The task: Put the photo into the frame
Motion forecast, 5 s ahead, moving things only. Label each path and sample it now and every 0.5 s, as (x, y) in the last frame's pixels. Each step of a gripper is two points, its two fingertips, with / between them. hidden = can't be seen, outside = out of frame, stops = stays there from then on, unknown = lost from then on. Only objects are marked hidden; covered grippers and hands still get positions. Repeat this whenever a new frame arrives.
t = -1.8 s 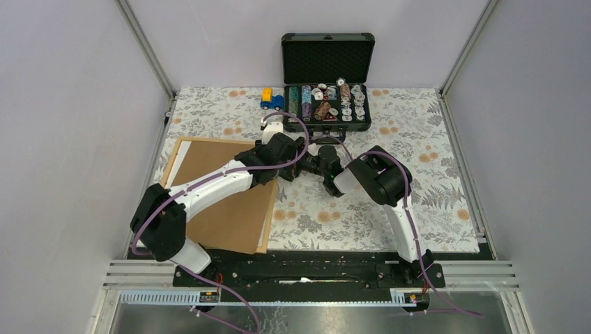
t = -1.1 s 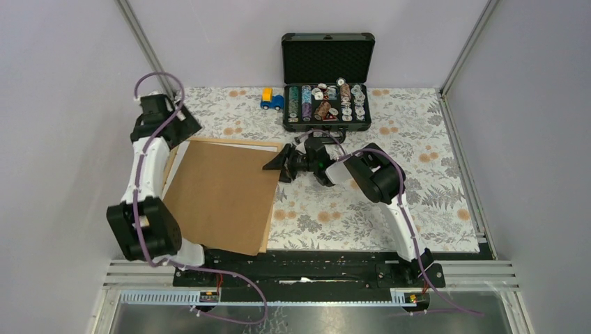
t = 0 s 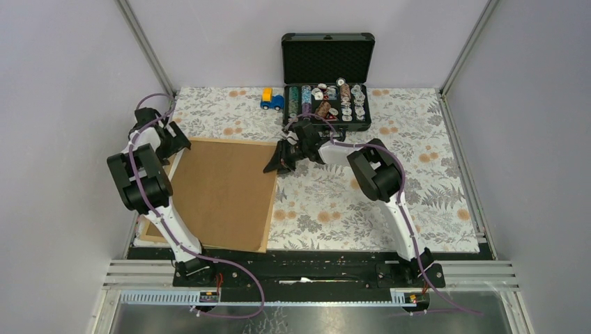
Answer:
wooden picture frame: (218, 192) (220, 190) (222, 191) (223, 191) (225, 193) (229, 196) (230, 197) (231, 198) (231, 198) (258, 198) (267, 201)
brown backing board: (224, 194) (230, 190) (231, 189) (232, 188) (231, 190) (231, 193) (233, 194) (234, 195) (234, 195) (261, 188) (267, 187)
white photo sheet: (218, 192) (220, 190) (222, 191) (223, 191) (225, 193) (229, 196) (230, 197) (231, 198) (231, 198) (258, 198) (267, 201)
robot's left gripper: (171, 163)/(190, 149) (188, 157)/(202, 142) (167, 153)/(185, 137) (168, 169)/(185, 153) (180, 167)/(192, 149) (181, 170)/(193, 152) (175, 181)/(191, 160) (171, 188)/(186, 167) (174, 178)/(188, 159) (203, 182)/(212, 162) (213, 184)/(222, 164)
robot's right gripper: (264, 171)/(266, 173) (272, 165)/(274, 166) (276, 162)/(277, 163) (276, 165)/(277, 166) (273, 169)/(274, 170) (276, 175)/(279, 177) (278, 170)/(290, 173) (283, 172)/(290, 177) (283, 167)/(289, 172) (301, 150)/(306, 154) (314, 154)/(315, 157)

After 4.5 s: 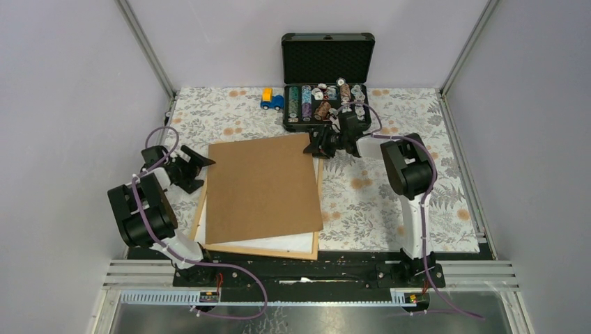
wooden picture frame: (260, 198) (268, 201) (270, 202) (271, 202) (271, 202) (271, 202) (271, 202) (274, 203) (279, 205) (275, 201) (268, 196)
brown backing board: (263, 187) (268, 187) (264, 188) (274, 195) (270, 198) (270, 200) (270, 201) (274, 203) (279, 205) (275, 201) (268, 196)
robot's left gripper: (205, 182)/(215, 163) (213, 184)/(222, 165) (214, 183)/(223, 165) (215, 184)/(224, 165) (215, 184)/(223, 165) (213, 183)/(222, 164) (213, 183)/(223, 165) (214, 184)/(223, 166) (211, 188)/(222, 170) (208, 192)/(222, 175) (213, 181)/(225, 163)
robot's right gripper: (303, 151)/(307, 154) (313, 155)/(315, 158) (302, 162)/(302, 162) (317, 173)/(317, 173) (310, 178)/(310, 178) (309, 180)/(310, 181) (307, 183)/(317, 187) (312, 189)/(328, 193) (322, 201)/(341, 202) (333, 202)/(350, 205) (311, 193)/(324, 194)

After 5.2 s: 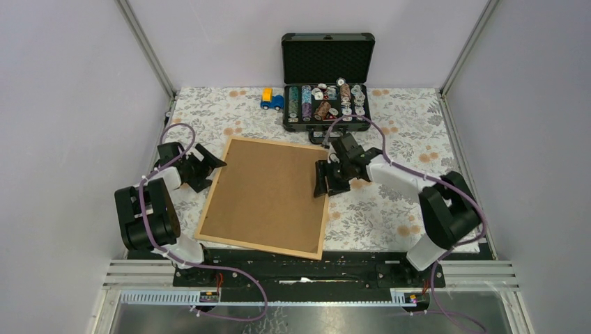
robot's left gripper: (213, 182)/(225, 165) (212, 185)/(225, 167) (208, 191)/(225, 174) (216, 165)/(236, 153) (301, 179)/(313, 174) (310, 178)/(314, 175) (303, 177)/(307, 174) (284, 169)/(301, 162) (211, 155)/(227, 139) (222, 154)/(236, 140) (223, 147)/(235, 135)
robot's right gripper: (313, 196)/(326, 195) (301, 243)/(305, 242) (302, 244)/(307, 243) (318, 187)/(330, 190) (328, 180)/(332, 181) (333, 178)/(336, 179) (327, 152)/(334, 154) (327, 153)/(334, 156) (325, 155)/(331, 158) (322, 155)/(326, 158) (318, 155)/(322, 157)

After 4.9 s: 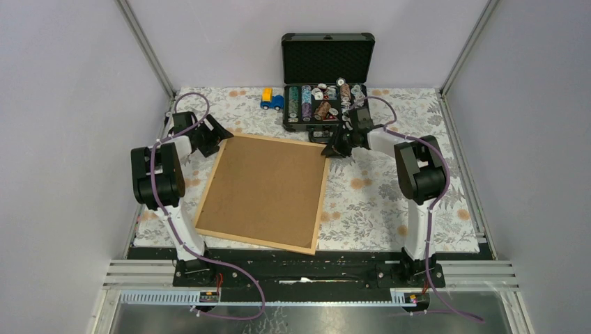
wooden picture frame: (264, 190) (261, 188) (277, 197) stops
brown backing board: (264, 190) (261, 188) (277, 197) stops
robot's left gripper: (224, 148)/(235, 136) (223, 144)/(235, 133) (237, 149)/(250, 138) (236, 132)/(256, 123) (316, 189)/(324, 186) (316, 198)/(319, 197) (316, 198)/(317, 198) stops
robot's right gripper: (319, 154)/(323, 156) (316, 159)/(320, 159) (301, 170)/(309, 169) (292, 160)/(307, 160) (342, 193)/(350, 196) (335, 207)/(339, 208) (333, 205)/(337, 206) (333, 206)/(337, 207) (332, 207)/(341, 207) (325, 201)/(343, 201) (340, 165)/(347, 168)

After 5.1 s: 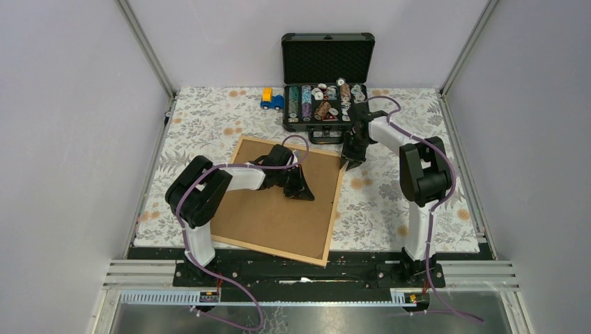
robot's left gripper: (313, 198)/(313, 198) (313, 198)/(313, 198) (313, 198)/(313, 198) (313, 198)/(313, 198) (313, 198)/(313, 198) (313, 198)/(313, 198) (302, 193)/(309, 191) (269, 162)/(276, 158) (282, 181)/(286, 179) stops
robot's right gripper: (340, 167)/(346, 169) (339, 174)/(344, 176) (339, 178)/(343, 179) (338, 178)/(343, 180) (337, 180)/(342, 181) (335, 180)/(346, 179) (328, 160)/(348, 162) (334, 167)/(344, 169) (338, 174)/(342, 174) stops

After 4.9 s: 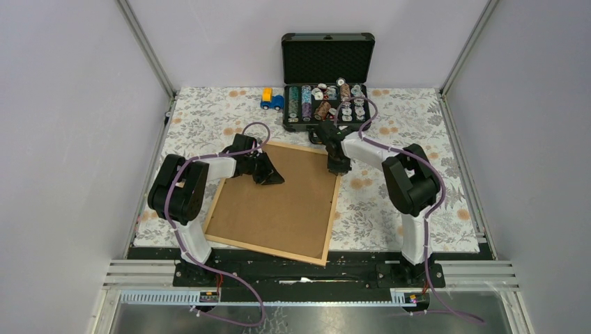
wooden picture frame: (276, 198) (276, 198) (275, 199) (257, 202) (247, 201) (256, 195) (265, 190) (271, 186) (266, 184) (272, 201) (273, 206)
brown backing board: (276, 198) (276, 198) (275, 199) (257, 202) (247, 201) (256, 195) (265, 190) (271, 186) (266, 184) (272, 201) (273, 206)
robot's left gripper: (283, 182)/(284, 180) (282, 181)/(283, 180) (276, 180)/(281, 177) (204, 155)/(223, 140) (193, 180)/(209, 162) (182, 203)/(195, 182) (211, 212)/(224, 191) (208, 177)/(223, 158) (285, 199)/(302, 193) (326, 209)/(342, 202) (293, 171)/(307, 161)
robot's right gripper: (336, 177)/(341, 177) (335, 178)/(340, 176) (333, 177)/(350, 168) (311, 178)/(333, 180) (290, 183)/(307, 190) (259, 135)/(275, 140) (283, 145)/(305, 147) (334, 178)/(347, 184) (332, 177)/(337, 180) (326, 164)/(330, 166) (325, 164)/(334, 166)

